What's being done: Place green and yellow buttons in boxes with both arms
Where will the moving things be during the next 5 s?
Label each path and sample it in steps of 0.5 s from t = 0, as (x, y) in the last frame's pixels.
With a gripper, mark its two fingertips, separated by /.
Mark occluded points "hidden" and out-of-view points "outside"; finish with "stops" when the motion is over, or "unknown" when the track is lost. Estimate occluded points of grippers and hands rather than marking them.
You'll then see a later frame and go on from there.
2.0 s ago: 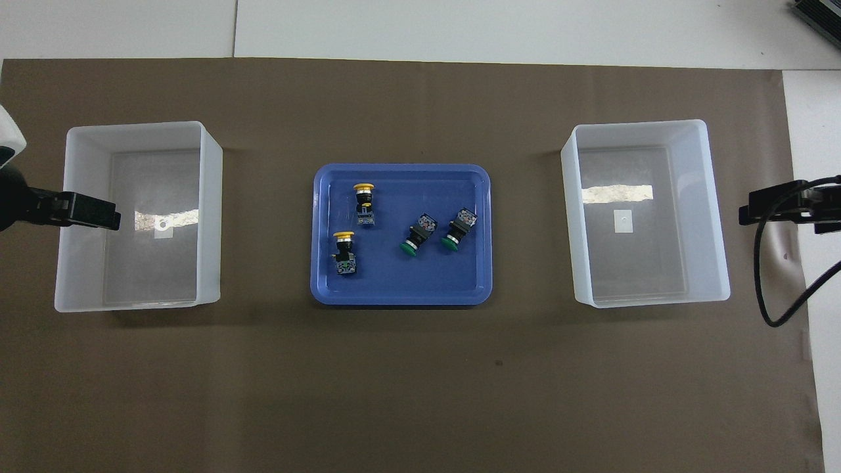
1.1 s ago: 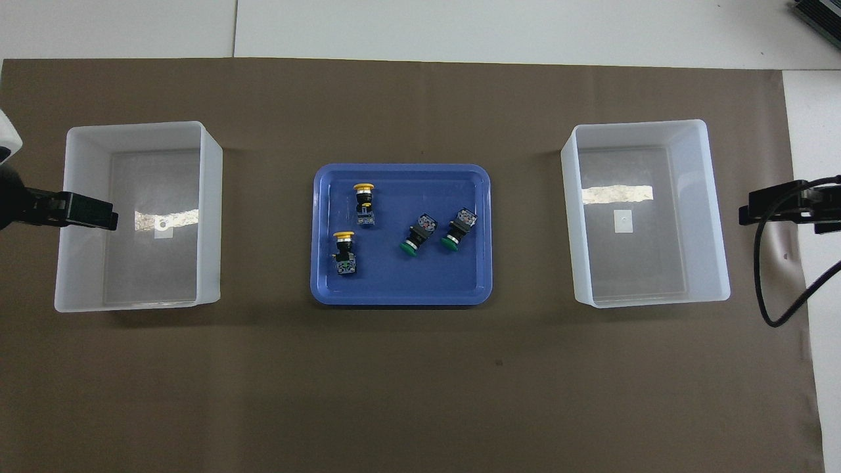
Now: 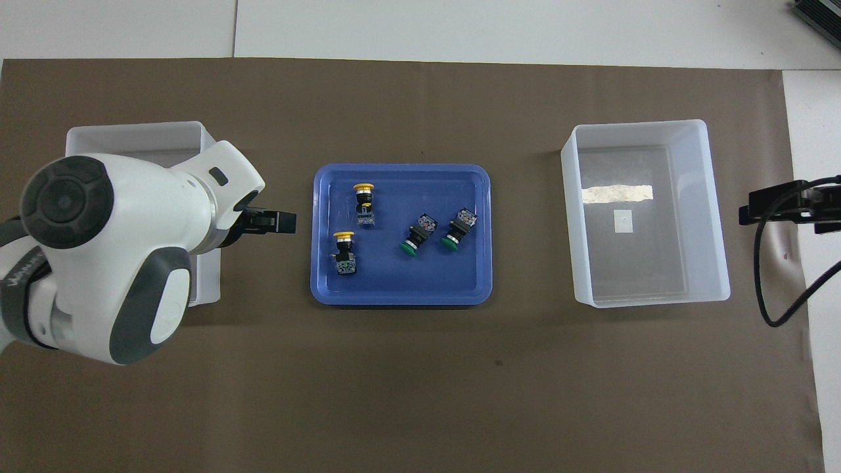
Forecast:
yellow button: (344, 252) (344, 252) hidden hidden hidden hidden (165, 170) (155, 171) (173, 173) stops
green button: (459, 229) (459, 229) (459, 229) (459, 229) (459, 229) (459, 229) (459, 229) (459, 229) (459, 229) (474, 223) (568, 201)
robot's left gripper: (281, 220)/(225, 217) (348, 239)/(299, 236) (377, 252)/(331, 250) (374, 256)/(335, 254) (359, 252)/(337, 251) (289, 194)/(264, 197) (168, 175)/(142, 174) (167, 176)/(141, 175) (186, 177)/(162, 176) (191, 173)/(149, 171) (169, 154)/(116, 151)
robot's right gripper: (817, 224)/(745, 216) (817, 224)/(745, 216) (817, 224)/(745, 216) (816, 227)/(745, 220) (793, 223)/(724, 214) (648, 190)/(591, 174) (505, 205)/(461, 180) (474, 228)/(435, 203) (475, 236)/(442, 214) (468, 224)/(451, 212) (585, 189)/(561, 182)

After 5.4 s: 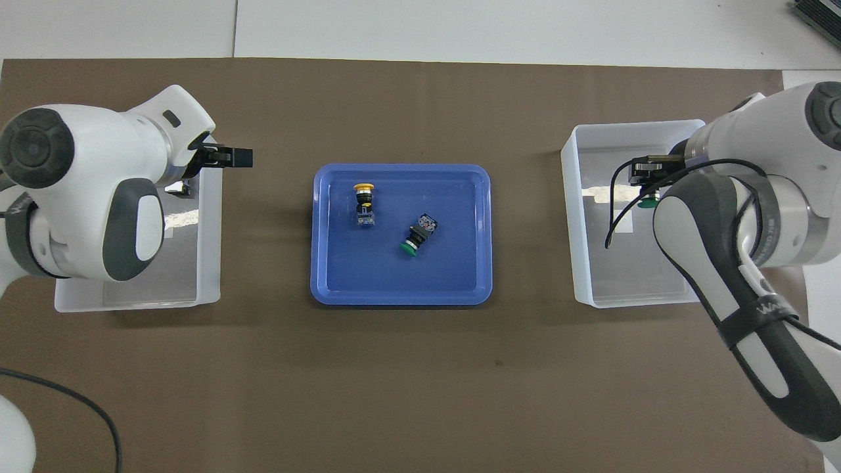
yellow button: (364, 205) (364, 205) (364, 205) hidden hidden hidden (206, 150) (132, 151) (124, 158) (138, 163) (146, 166)
green button: (649, 183) (641, 193) (637, 200) hidden (637, 200) (637, 200) (637, 200) (637, 200) hidden (637, 200) (637, 200)
green button: (419, 234) (419, 234) (419, 234) (419, 234) (419, 234) (419, 234) (419, 234) (430, 222) (533, 199) (630, 212) (640, 235)
robot's left gripper: (242, 154)/(190, 150) (344, 179)/(297, 179) (370, 189)/(326, 191) (381, 204)/(340, 206) (369, 206)/(354, 207) (297, 168)/(280, 172) (219, 154)/(201, 157) (138, 156)/(120, 156) (129, 165)/(111, 165) (147, 169)/(130, 169) (155, 171)/(138, 171)
robot's right gripper: (657, 181)/(634, 179) (644, 191)/(623, 190) (653, 194)/(619, 193) (637, 184)/(587, 181) (523, 215)/(478, 198) (472, 226)/(431, 206) (439, 245)/(401, 228) (434, 231)/(414, 222) (540, 198)/(515, 192) (653, 208)/(628, 209) (647, 238)/(626, 241)

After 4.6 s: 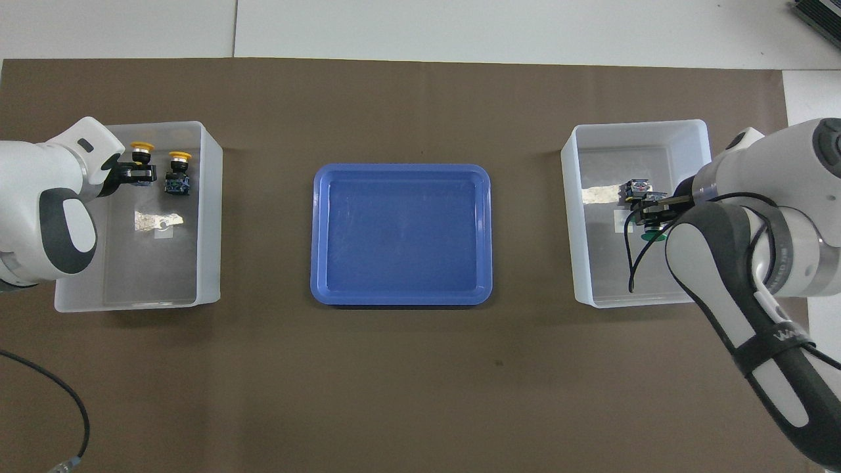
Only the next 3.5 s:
green button: (653, 219) (635, 241) (630, 247) stops
robot's left gripper: (149, 169)/(133, 169) (155, 171)/(138, 171) (162, 165)/(114, 165) (175, 168)/(124, 164) (169, 185)/(110, 179) (116, 181)/(48, 175) (98, 186)/(28, 180) (98, 210)/(29, 204)
robot's right gripper: (662, 217)/(639, 219) (644, 242)/(622, 244) (661, 225)/(615, 231) (711, 200)/(656, 201) (797, 216)/(730, 205) outside/(774, 219) outside/(775, 218) (840, 223)/(763, 215)

